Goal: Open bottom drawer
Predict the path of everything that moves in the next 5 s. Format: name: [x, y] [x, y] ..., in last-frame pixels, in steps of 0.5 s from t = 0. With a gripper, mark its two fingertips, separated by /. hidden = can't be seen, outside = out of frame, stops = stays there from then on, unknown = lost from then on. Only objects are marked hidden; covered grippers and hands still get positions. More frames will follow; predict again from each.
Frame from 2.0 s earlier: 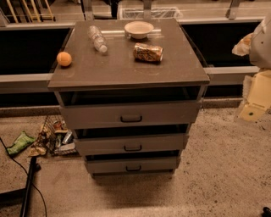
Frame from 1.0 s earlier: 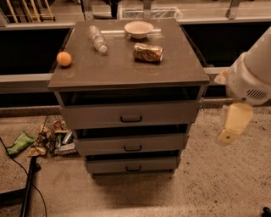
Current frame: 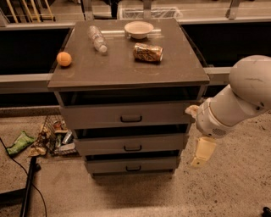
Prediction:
robot gripper with beige fingers: [186, 111]/[194, 166] [176, 124]/[184, 175] [165, 137]/[175, 184] [158, 147]/[168, 191] [155, 152]/[165, 193] [153, 157]/[162, 196] [150, 163]/[158, 199] [149, 162]/[155, 196] [151, 161]/[156, 195] [152, 157]/[158, 189] [153, 155]/[159, 186]

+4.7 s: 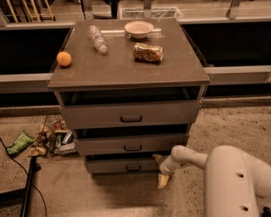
grey drawer with black handle: [133, 164] [133, 164] [133, 164] [133, 165] [133, 167] [133, 169] stops
robot gripper with beige fingers: [153, 156]/[159, 188] [153, 154]/[158, 186] [153, 153]/[157, 184] [152, 156]/[155, 180] [151, 159]/[153, 176] [150, 163]/[152, 175] [150, 164]/[152, 176] [150, 164]/[152, 176] [148, 159]/[152, 181] [148, 161]/[153, 190] [147, 164]/[152, 194]

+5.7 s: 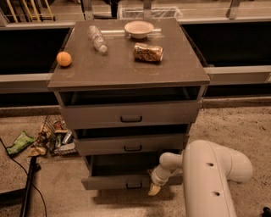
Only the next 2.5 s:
grey drawer with black handle: [133, 173] [133, 179] [133, 181] stops
robot gripper with beige fingers: [148, 171]/[150, 195] [148, 185]/[150, 198] [148, 189]/[150, 200] [147, 189]/[150, 200] [147, 188]/[150, 202] [146, 187]/[149, 203]

